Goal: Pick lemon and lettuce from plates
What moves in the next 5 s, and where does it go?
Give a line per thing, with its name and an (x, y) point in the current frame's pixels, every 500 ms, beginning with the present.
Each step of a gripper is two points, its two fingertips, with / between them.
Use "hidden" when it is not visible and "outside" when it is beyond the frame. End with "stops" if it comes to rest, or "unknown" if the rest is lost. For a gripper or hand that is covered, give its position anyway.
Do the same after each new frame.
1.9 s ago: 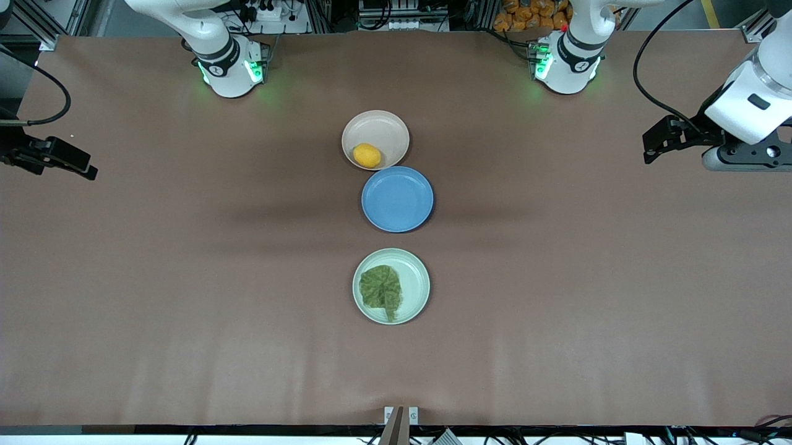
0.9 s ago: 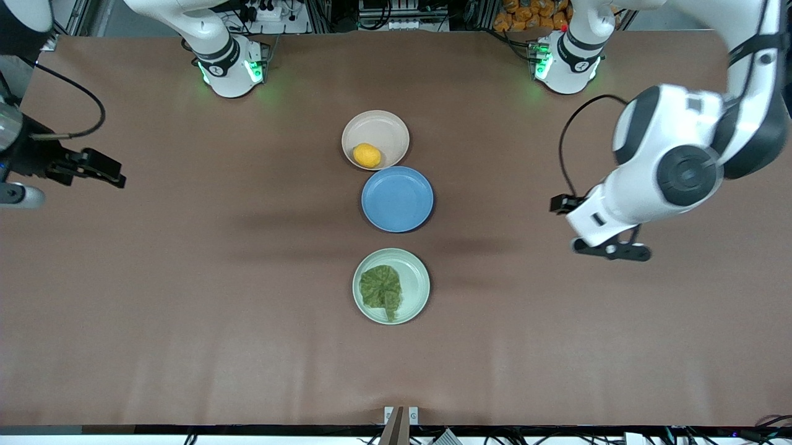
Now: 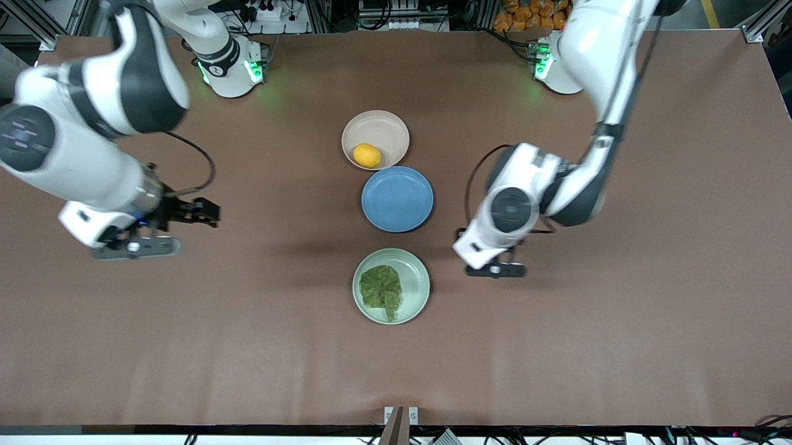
yellow lemon: (366, 156) (366, 156) (366, 156) (366, 156) (366, 156) hidden hidden hidden hidden (306, 216) (263, 231)
green lettuce leaf: (381, 289) (381, 289) (381, 289) (381, 289) (381, 289) (389, 295) (394, 303) stops
pale green plate: (391, 286) (391, 286) (391, 286) (391, 286) (391, 286) (396, 289) (400, 297) stops
robot's left gripper: (470, 241)/(507, 242) (433, 255)/(467, 249) (402, 266)/(433, 258) (382, 270)/(413, 264) (378, 271)/(408, 266) (373, 273)/(402, 270) (370, 276)/(399, 273) (386, 291)/(416, 288) (389, 292)/(420, 290) (382, 293)/(414, 292) (387, 300)/(419, 300)
robot's right gripper: (165, 226)/(210, 222) (221, 218)/(261, 212) (282, 203)/(319, 198) (324, 178)/(357, 174) (354, 152)/(385, 147) (355, 157)/(385, 152) (353, 158)/(383, 152) (356, 159)/(380, 153) (351, 163)/(375, 158) (319, 193)/(346, 188) (245, 233)/(275, 227)

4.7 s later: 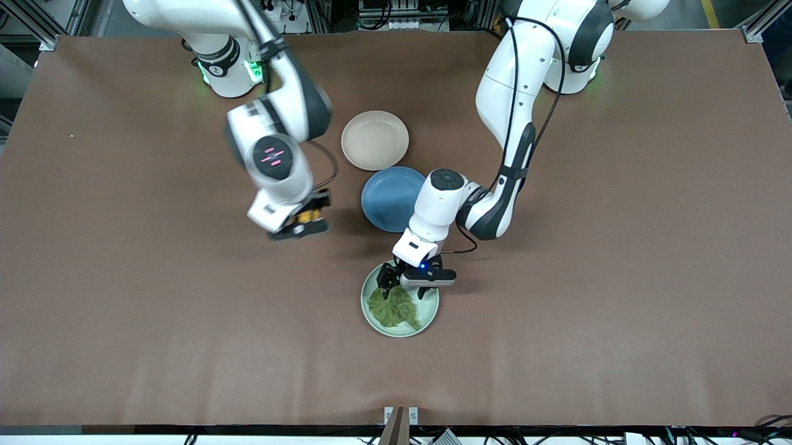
yellow lemon: (306, 216) (225, 244) (199, 250) (189, 252) (203, 251) (198, 255) (201, 250) stops
green lettuce leaf: (394, 305) (391, 305) (390, 305) (387, 306) (391, 306) (413, 299) (457, 290) (516, 276) (550, 267) (563, 264) (567, 263)
robot's left gripper: (384, 298)/(416, 297) (385, 302)/(417, 304) (384, 304)/(411, 306) (397, 307)/(399, 307) (397, 308)/(397, 308) (413, 295)/(414, 295) (453, 286)/(454, 286) (526, 273)/(527, 273) (557, 255)/(566, 258) (557, 252)/(589, 259) (569, 255)/(607, 263)
robot's right gripper: (288, 213)/(317, 208) (206, 242)/(235, 235) (183, 250)/(210, 243) (171, 253)/(197, 247) (166, 258)/(199, 250) (146, 262)/(181, 255) (120, 257)/(158, 254) (102, 240)/(143, 242) (72, 216)/(116, 217) (54, 196)/(101, 196) (42, 179)/(90, 180)

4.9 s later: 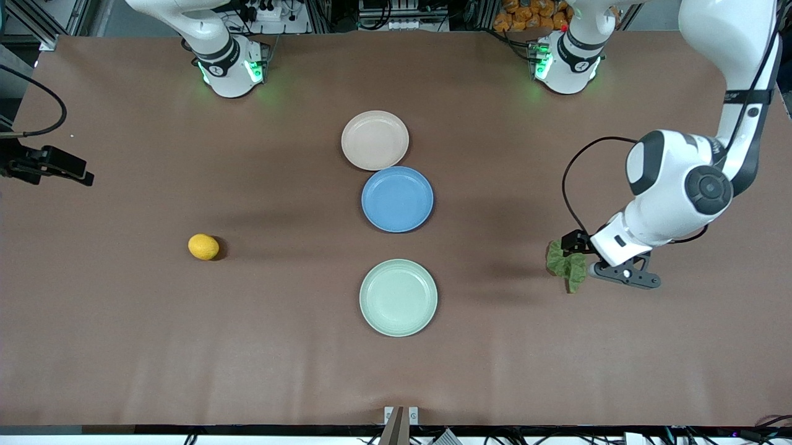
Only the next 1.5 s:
robot's left gripper: (566, 255)/(604, 263) (595, 234)/(639, 243) (620, 185)/(668, 193) (639, 169)/(691, 177)

